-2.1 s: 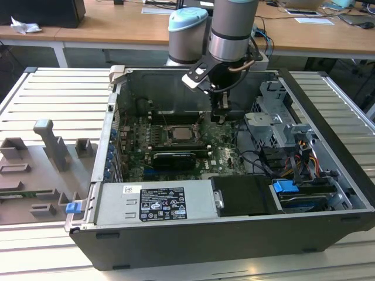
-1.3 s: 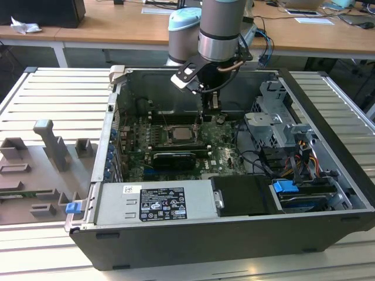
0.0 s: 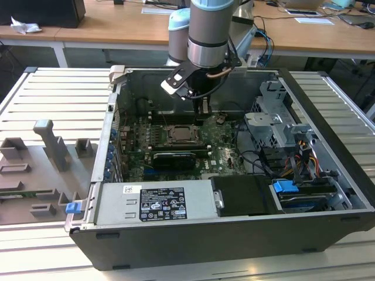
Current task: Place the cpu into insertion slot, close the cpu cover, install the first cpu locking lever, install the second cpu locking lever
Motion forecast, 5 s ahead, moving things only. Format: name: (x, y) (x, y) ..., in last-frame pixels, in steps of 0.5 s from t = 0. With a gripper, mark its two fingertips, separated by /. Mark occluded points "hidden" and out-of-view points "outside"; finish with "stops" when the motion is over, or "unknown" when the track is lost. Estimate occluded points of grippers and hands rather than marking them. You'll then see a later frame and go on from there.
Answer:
gripper: (198, 126)/(198, 126) (194, 127)/(194, 127) (188, 127)/(188, 127) (184, 127)/(184, 127) (182, 127)/(182, 126) (182, 123)/(182, 123) (183, 119)/(183, 119) stops

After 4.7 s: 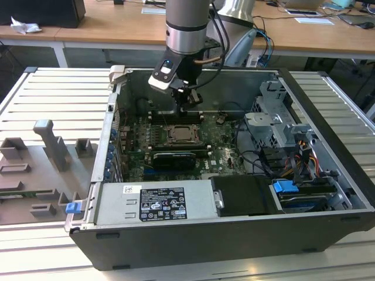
gripper: (182, 119)/(182, 119) (182, 119)/(182, 119) (182, 120)/(181, 119) (181, 120)/(181, 120) (181, 120)/(181, 120) (181, 120)/(181, 120) (181, 120)/(180, 120) (181, 120)/(180, 120) (180, 120)/(180, 120) (179, 120)/(179, 120) (174, 120)/(173, 120)

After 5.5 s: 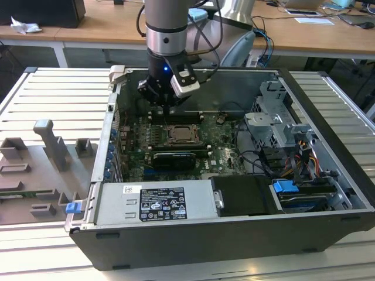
thin metal CPU locking lever: (165, 119) (165, 119) (165, 119) (167, 119) (171, 119) (174, 119) stops
gripper: (166, 119)/(166, 119) (159, 118)/(159, 118) (155, 117)/(155, 117) (155, 113)/(155, 113) (158, 112)/(158, 112) (169, 113)/(169, 113) (178, 113)/(178, 113) (178, 113)/(178, 113) (178, 115)/(178, 115) (179, 116)/(179, 116) (180, 116)/(180, 116)

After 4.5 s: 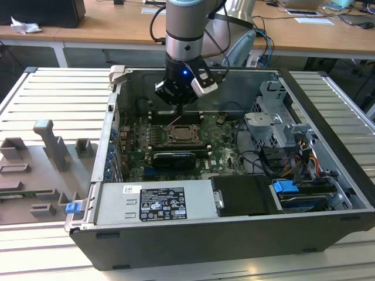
gripper: (179, 116)/(179, 116) (180, 116)/(180, 116) (181, 117)/(181, 117) (182, 118)/(182, 118) (183, 118)/(183, 118) (184, 119)/(183, 119) (185, 119)/(185, 119) (186, 121)/(186, 121) (187, 122)/(187, 122) stops

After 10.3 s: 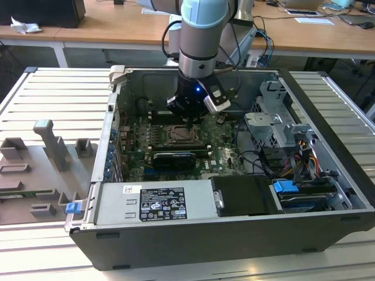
gripper: (190, 128)/(189, 128) (190, 124)/(190, 124) (190, 124)/(190, 124) (191, 126)/(190, 126) (191, 127)/(191, 128) (191, 129)/(191, 129) (191, 131)/(191, 131) (192, 129)/(192, 129) (192, 130)/(192, 130) (192, 134)/(192, 134) (192, 136)/(192, 136)

